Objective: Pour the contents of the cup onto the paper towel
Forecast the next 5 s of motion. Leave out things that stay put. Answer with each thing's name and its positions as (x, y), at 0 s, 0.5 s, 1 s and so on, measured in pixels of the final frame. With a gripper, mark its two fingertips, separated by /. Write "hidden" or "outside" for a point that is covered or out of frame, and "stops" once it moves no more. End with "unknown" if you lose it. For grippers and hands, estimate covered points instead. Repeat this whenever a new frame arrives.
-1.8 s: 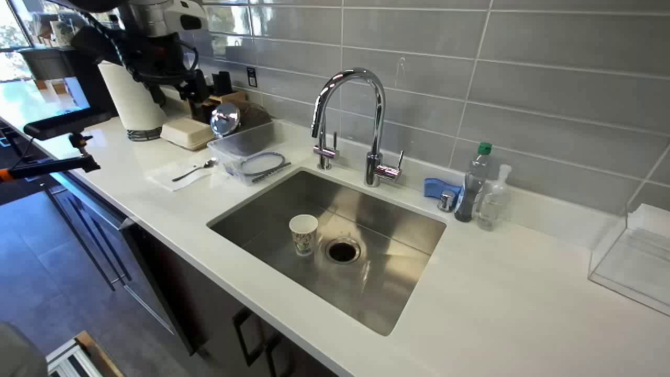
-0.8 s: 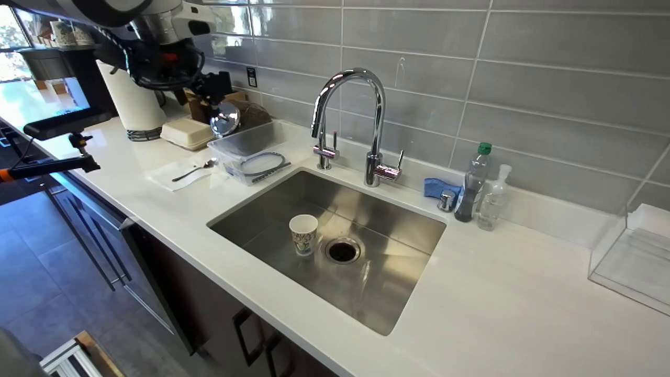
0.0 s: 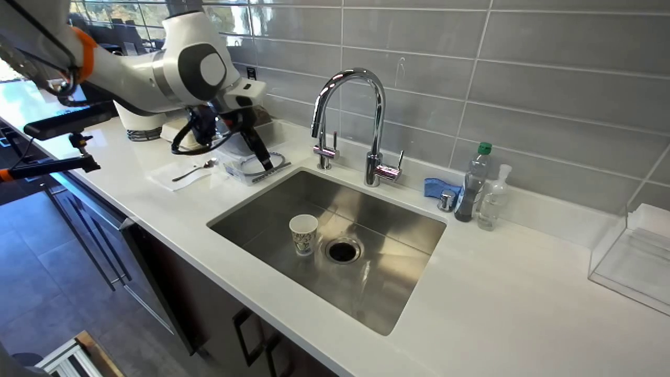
patterned paper cup: (304, 235) (304, 235) (304, 235) (304, 235) (304, 235) (304, 235) (304, 235) (305, 233) (306, 228) (292, 215) (268, 191)
gripper: (270, 167)/(259, 153) (278, 203)/(278, 185) (281, 216)/(284, 198) (286, 215)/(287, 196) (289, 221)/(286, 201) (296, 223)/(291, 204) (303, 227)/(297, 212) (302, 225)/(300, 220) (309, 221)/(308, 220) (292, 209)/(292, 208) (275, 182)/(276, 181)

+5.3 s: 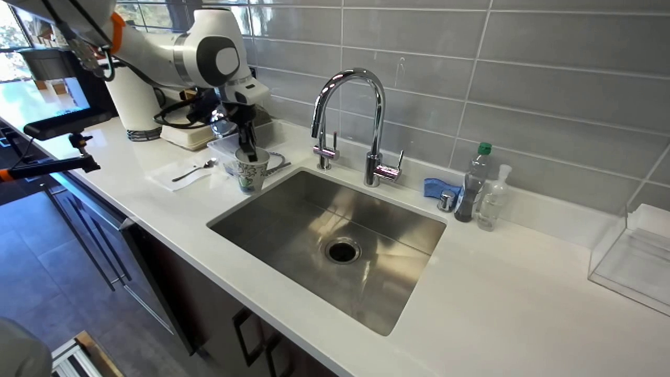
patterned paper cup: (251, 170) (219, 156) (200, 152) (189, 148) (179, 143) (176, 137) (179, 131) (181, 129) stops
gripper: (255, 160)/(255, 159) (222, 144)/(222, 143) (198, 142)/(198, 140) (197, 140)/(197, 139) (180, 132)/(180, 130) (178, 128)/(177, 126) (182, 122)/(182, 120) (188, 111)/(187, 110) (192, 103)/(192, 102) stops

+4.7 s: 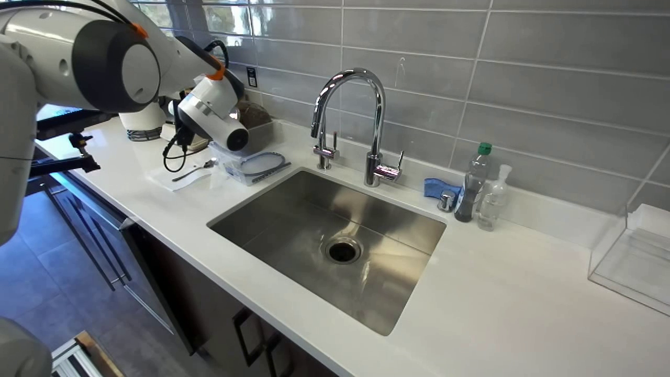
patterned paper cup: (185, 129) (185, 129) (183, 126) (183, 124) (183, 122) (170, 98) (155, 65) (162, 53) (188, 59) (209, 66) (227, 75)
gripper: (189, 104)/(189, 103) (187, 100)/(187, 98) (182, 93)/(182, 92) (176, 93)/(176, 92) (175, 90)/(175, 88) (176, 81)/(176, 79) (147, 39)/(146, 36) (163, 43)/(163, 41) (191, 42)/(190, 41) (214, 59)/(214, 58) (227, 63)/(227, 62)

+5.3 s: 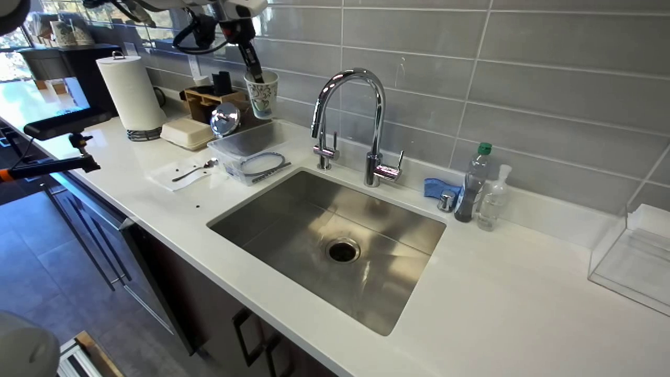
patterned paper cup: (262, 94) (268, 123) (269, 134) (274, 156) (280, 178) (285, 200) (287, 209) (292, 218) (299, 224) (299, 227) (304, 228)
gripper: (262, 84)/(262, 84) (267, 115)/(266, 114) (266, 125)/(265, 124) (260, 159)/(259, 158) (272, 183)/(271, 182) (279, 190)/(278, 189) (279, 194)/(278, 193) (287, 210)/(285, 210) (291, 217)/(289, 216) (291, 220)/(290, 219) (295, 222)/(294, 221)

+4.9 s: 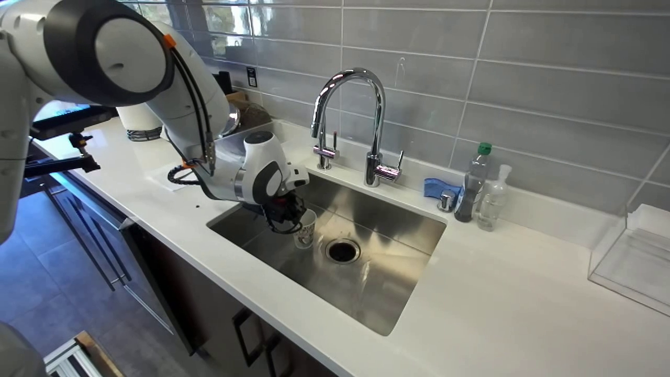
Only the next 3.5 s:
gripper: (295, 222)/(293, 221) (297, 222)/(294, 221) (306, 220)/(290, 214) (306, 201)/(287, 191) (286, 210)/(269, 197) (266, 192)/(248, 176) (288, 118)/(263, 103) (321, 72)/(291, 62)

